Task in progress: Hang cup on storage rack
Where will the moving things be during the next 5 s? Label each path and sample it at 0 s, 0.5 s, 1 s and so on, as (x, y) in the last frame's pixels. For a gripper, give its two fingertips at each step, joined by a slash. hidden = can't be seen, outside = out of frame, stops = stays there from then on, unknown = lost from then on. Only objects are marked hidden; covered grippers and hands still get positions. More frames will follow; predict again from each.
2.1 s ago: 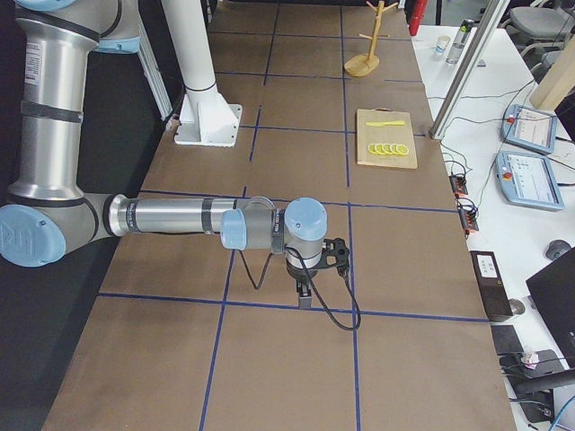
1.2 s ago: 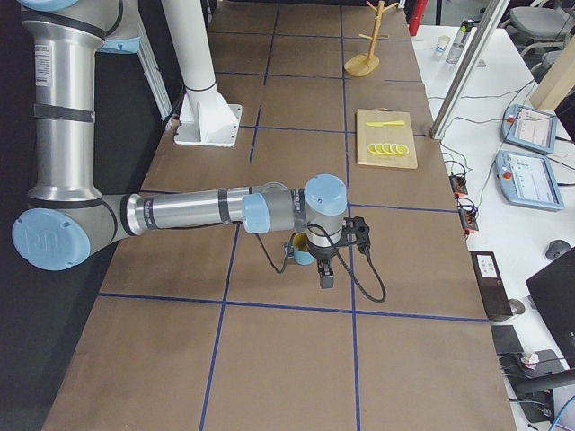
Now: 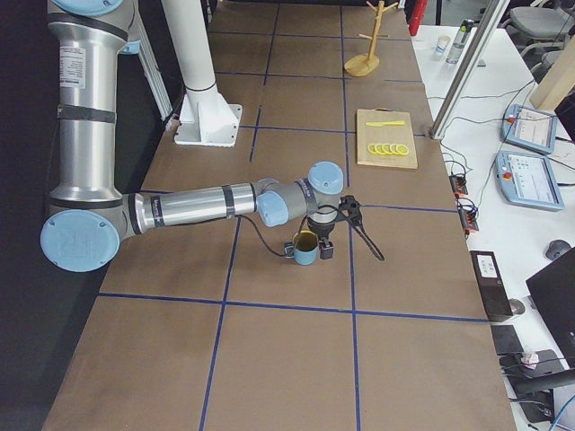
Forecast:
blue cup with yellow interior: (305, 249) (305, 249) (305, 249) (305, 248) (309, 237) (313, 221) (323, 179) (323, 149) (316, 130) (311, 119) (308, 120)
robot's right gripper: (315, 233)/(323, 257) (309, 239)/(318, 263) (310, 245)/(318, 268) (312, 252)/(315, 261) (313, 256)/(313, 257) (315, 237)/(315, 238) (325, 184)/(325, 185) (319, 142)/(319, 143) (310, 125)/(309, 126) (307, 124)/(307, 125) (305, 125)/(303, 128)

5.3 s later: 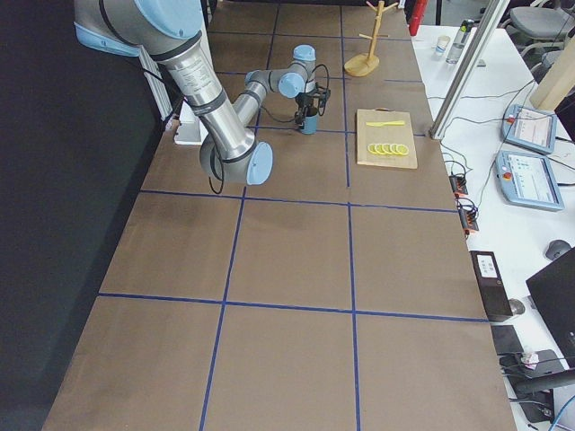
robot's left gripper: outside/(313, 1) outside/(313, 2) outside/(313, 1) outside outside outside (333, 18)/(323, 22) (328, 48)/(316, 52) (320, 73)/(307, 78) (306, 98)/(291, 104) (301, 108)/(286, 115)
robot's right gripper: (307, 121)/(302, 129) (319, 105)/(312, 118) (338, 121)/(335, 139) (343, 176)/(348, 199) (306, 245)/(314, 274) (281, 270)/(285, 301) (283, 268)/(286, 299) (286, 266)/(289, 297) stops

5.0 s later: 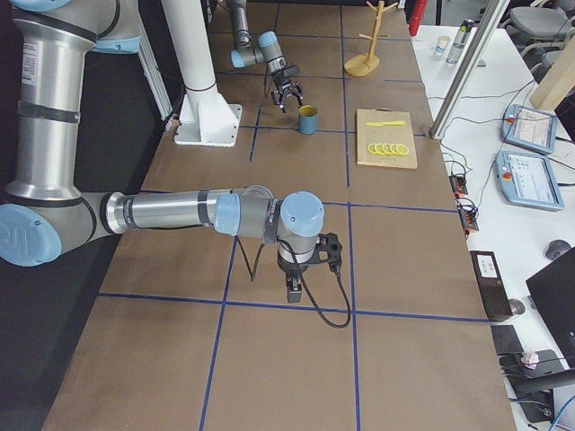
blue cup with yellow interior: (307, 120) (307, 120) (307, 120) (308, 120) (308, 119) (308, 118) (321, 105) (338, 88) (352, 69) (364, 49) (376, 30)
robot's left gripper: (301, 108)/(286, 115) (304, 113)/(289, 120) (305, 114)/(292, 121) (309, 114)/(297, 122) (307, 118)/(298, 124) (303, 120)/(300, 122) (309, 111)/(306, 112) (324, 97)/(324, 96) (349, 66)/(352, 64) (364, 41)/(367, 37) (368, 29)/(371, 26)

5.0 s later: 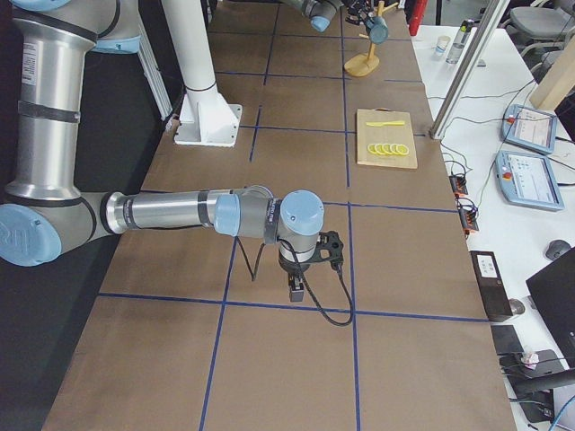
robot's left gripper: (368, 30)/(371, 26) (363, 23)/(367, 19) (363, 19)/(366, 15) (364, 20)/(367, 16) (364, 23)/(366, 19) (365, 22)/(368, 19) (366, 21)/(369, 17) (361, 25)/(372, 12) (360, 24)/(373, 8) (354, 16)/outside (348, 17)/(357, 5)

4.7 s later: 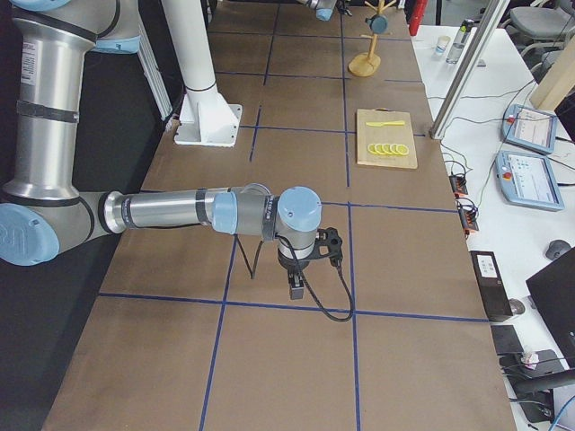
robot's left gripper: (350, 17)/(362, 1) (349, 15)/(356, 5) (357, 12)/(359, 7) (364, 11)/(362, 10) (367, 9)/(363, 13) (365, 7)/(361, 11) (359, 5)/(355, 12) outside/(340, 6) outside outside outside

